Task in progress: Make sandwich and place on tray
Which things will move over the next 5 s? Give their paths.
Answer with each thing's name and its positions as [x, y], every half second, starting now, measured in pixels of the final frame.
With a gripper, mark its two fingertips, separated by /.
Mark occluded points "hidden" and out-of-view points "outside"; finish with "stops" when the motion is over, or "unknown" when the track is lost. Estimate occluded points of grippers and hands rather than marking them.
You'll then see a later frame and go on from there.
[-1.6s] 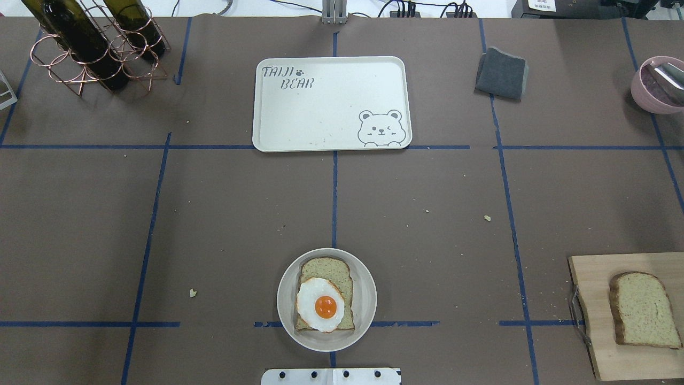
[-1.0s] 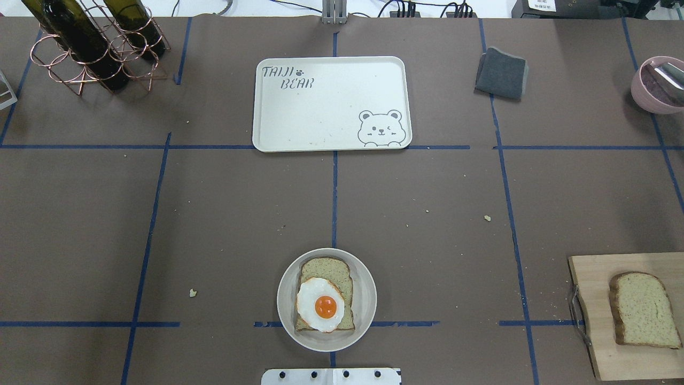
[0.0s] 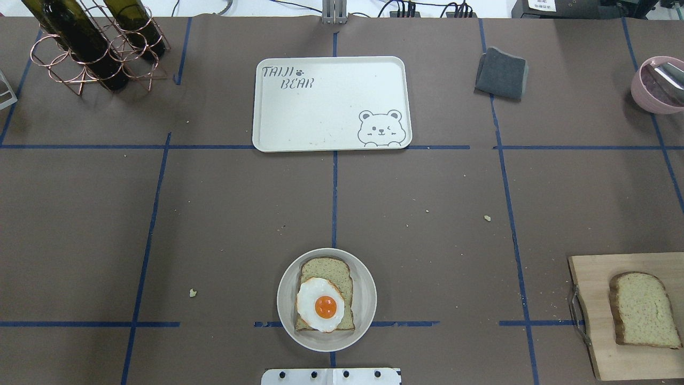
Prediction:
plain bread slice: [644, 310] [644, 310] [644, 310] [644, 310] [644, 310] [639, 310] [630, 309] [621, 308] [583, 285] [535, 253] [435, 246]
robot's right gripper: outside [681, 257]/outside [645, 278]/[675, 279] [646, 288]/[672, 288] [650, 292]/[668, 292] [654, 294]/[661, 294] [653, 295]/[656, 295] [637, 291]/[639, 291] [610, 260]/[611, 260] [501, 220]/[502, 220] [404, 231]/[406, 231]

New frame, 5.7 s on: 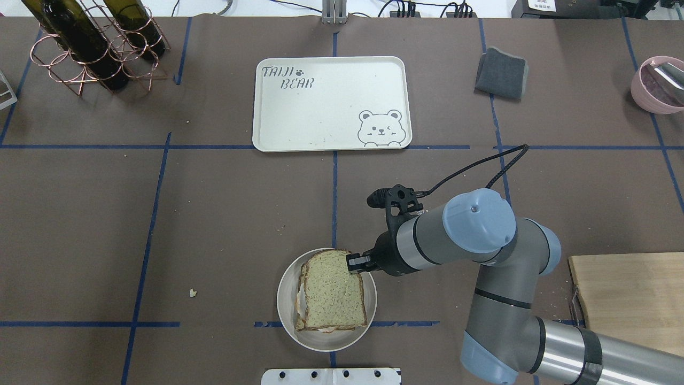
robot's left gripper: outside outside outside outside outside [55, 142]/[81, 159] [179, 208]/[210, 210] [238, 257]/[264, 255] [268, 277]/[289, 276] [276, 288]/[293, 288] [284, 289]/[285, 289]
robot's right gripper: [353, 268]/[355, 268] [347, 276]/[349, 276] [347, 251]/[373, 248] [403, 190]/[443, 184] [525, 157]/[563, 142] outside outside outside stops

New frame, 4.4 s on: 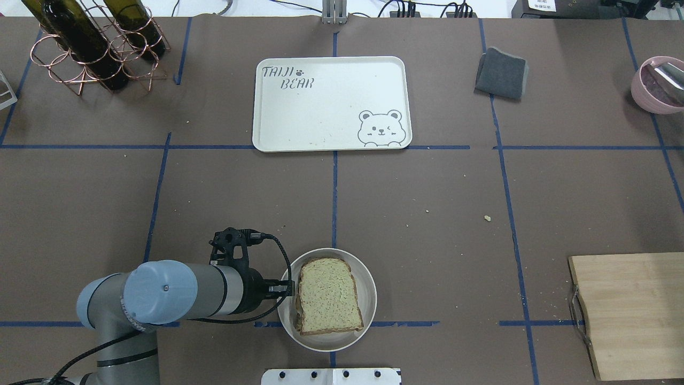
plain bread slice: [329, 296] [335, 285] [341, 274] [338, 206] [334, 136] [332, 90] stops
round white plate: [327, 299] [332, 293] [337, 286] [332, 217] [328, 146] [325, 99] stops
egg-topped bread slice: [325, 295] [330, 289] [335, 284] [332, 216] [328, 146] [327, 100] stops
fried egg: hidden hidden [333, 291] [330, 222] [326, 150] [324, 103] stops
robot's left gripper: [275, 287]/[294, 286] [283, 289]/[285, 289] [288, 282]/[289, 282] [285, 208]/[287, 207] [287, 110]/[288, 110] [284, 94]/[287, 94] [260, 74]/[284, 73] [160, 68]/[200, 77] outside/[40, 99] outside outside

